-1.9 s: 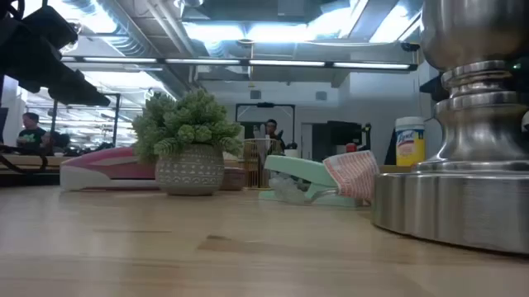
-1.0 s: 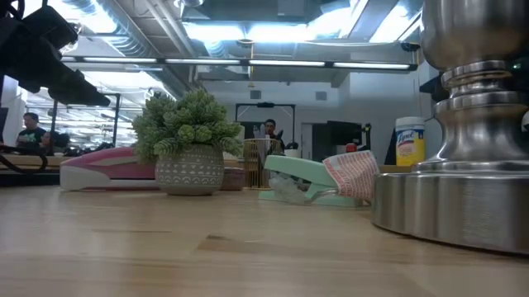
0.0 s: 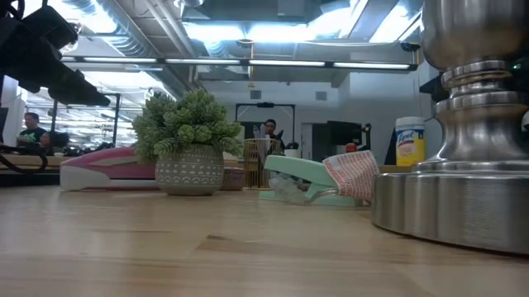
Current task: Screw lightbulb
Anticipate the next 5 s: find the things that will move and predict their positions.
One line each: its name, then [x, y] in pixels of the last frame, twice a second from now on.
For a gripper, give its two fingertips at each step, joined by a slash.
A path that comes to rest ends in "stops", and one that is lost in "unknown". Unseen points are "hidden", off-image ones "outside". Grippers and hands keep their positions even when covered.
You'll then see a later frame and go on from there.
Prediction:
left gripper: [108, 101]/[110, 104] [110, 77]/[115, 90] [112, 53]/[119, 77] [114, 28]/[124, 60] [116, 6]/[128, 39] [115, 0]/[129, 34] [119, 0]/[133, 31] [126, 0]/[140, 26] [149, 0]/[161, 22] [197, 0]/[207, 31] [269, 0]/[275, 1]
right gripper: [420, 87]/[419, 90] [420, 87]/[419, 90] [420, 87]/[419, 90] [420, 87]/[419, 90] [420, 87]/[419, 90] [415, 80]/[418, 89] [414, 68]/[416, 86] [418, 58]/[413, 82] [420, 52]/[412, 80] stops

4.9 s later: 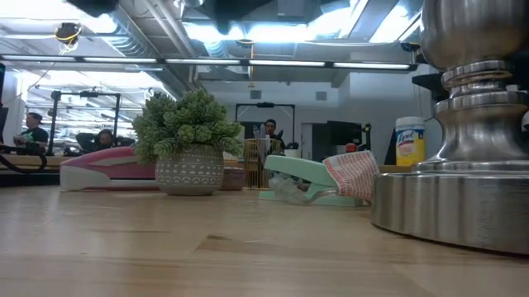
brushed metal lamp: [473, 144] [473, 144] [473, 144] [473, 144] [473, 144] [473, 144] [464, 133] [436, 124] [347, 122] [323, 119] [320, 119]
mint green stapler: [308, 181] [308, 181] [308, 181] [308, 181] [308, 181] [308, 181] [308, 181] [304, 181] [267, 178] [249, 176] [246, 176]
left gripper: [269, 0]/[275, 1] outside outside outside outside outside outside outside outside [350, 2]/[341, 12] [354, 2]/[341, 12]

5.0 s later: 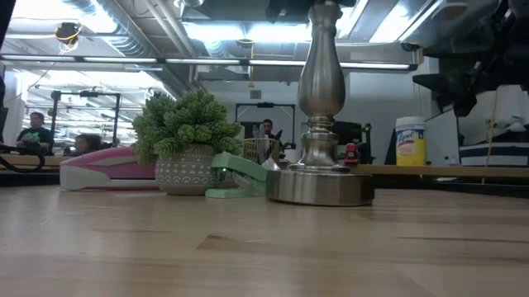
left gripper: [354, 2]/[341, 12] [349, 2]/[321, 15] [308, 1]/[289, 13] [274, 0]/[265, 14] [259, 0]/[251, 18] [252, 0]/[246, 22] stops
right gripper: [422, 51]/[412, 78] [422, 51]/[412, 78] [419, 53]/[412, 80] [403, 54]/[405, 77] [372, 65]/[383, 81] [331, 103]/[346, 114] [313, 145]/[331, 150] [315, 160]/[334, 163] [317, 175]/[338, 176] [320, 182]/[337, 182] [323, 182]/[336, 182]

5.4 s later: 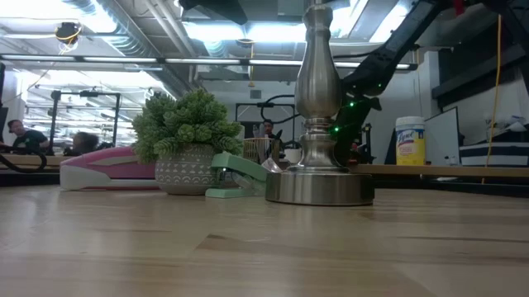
light bulb: hidden hidden hidden [335, 140] [339, 83] [357, 11] hidden hidden hidden hidden hidden
left gripper: [252, 0]/[246, 22] [252, 0]/[246, 22] [252, 0]/[246, 22] [252, 0]/[246, 22] [252, 0]/[246, 22] [264, 0]/[259, 12] outside outside outside outside outside
right gripper: [326, 182]/[336, 182] [331, 182]/[341, 182] [337, 173]/[347, 173] [334, 139]/[343, 139] [340, 81]/[350, 83] [363, 15]/[367, 24] outside outside outside outside outside

